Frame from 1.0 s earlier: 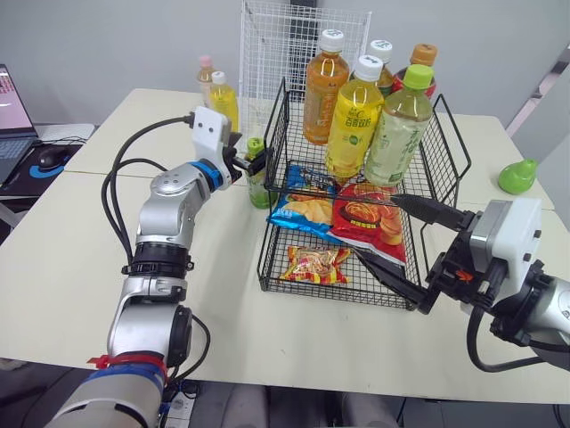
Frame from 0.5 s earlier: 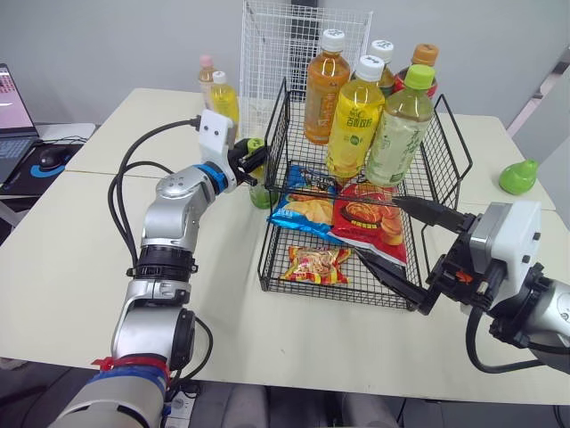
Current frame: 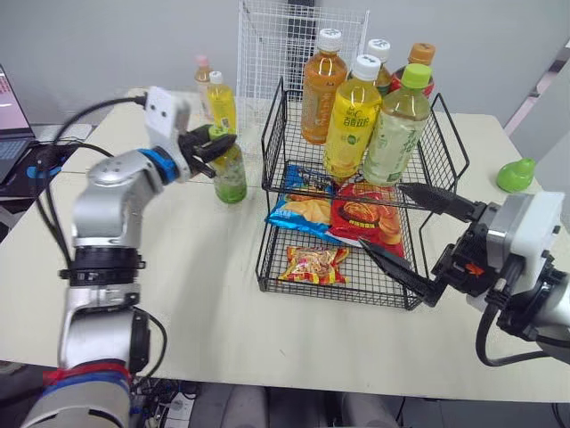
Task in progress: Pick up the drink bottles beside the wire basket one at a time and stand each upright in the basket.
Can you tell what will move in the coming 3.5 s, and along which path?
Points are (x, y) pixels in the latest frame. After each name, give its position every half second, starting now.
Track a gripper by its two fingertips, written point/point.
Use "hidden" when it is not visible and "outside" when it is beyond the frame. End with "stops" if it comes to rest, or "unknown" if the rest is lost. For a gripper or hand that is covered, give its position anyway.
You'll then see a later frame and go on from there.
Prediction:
green tea bottle with lime cap and dark green label: (227, 166) (259, 124) (291, 82) (301, 100) (302, 107) stops
left gripper: (236, 137)/(216, 128) (275, 81)/(256, 70) (315, 25)/(297, 12) (325, 57)/(310, 35) (327, 78)/(311, 42) (279, 72)/(256, 36) (220, 61)/(187, 29) (184, 54)/(146, 25)
right gripper: (397, 185)/(359, 239) (415, 170)/(374, 224) (434, 155)/(390, 209) (440, 149)/(397, 202) (439, 151)/(397, 203) (467, 137)/(441, 197) (501, 118)/(495, 188) (522, 107)/(527, 183)

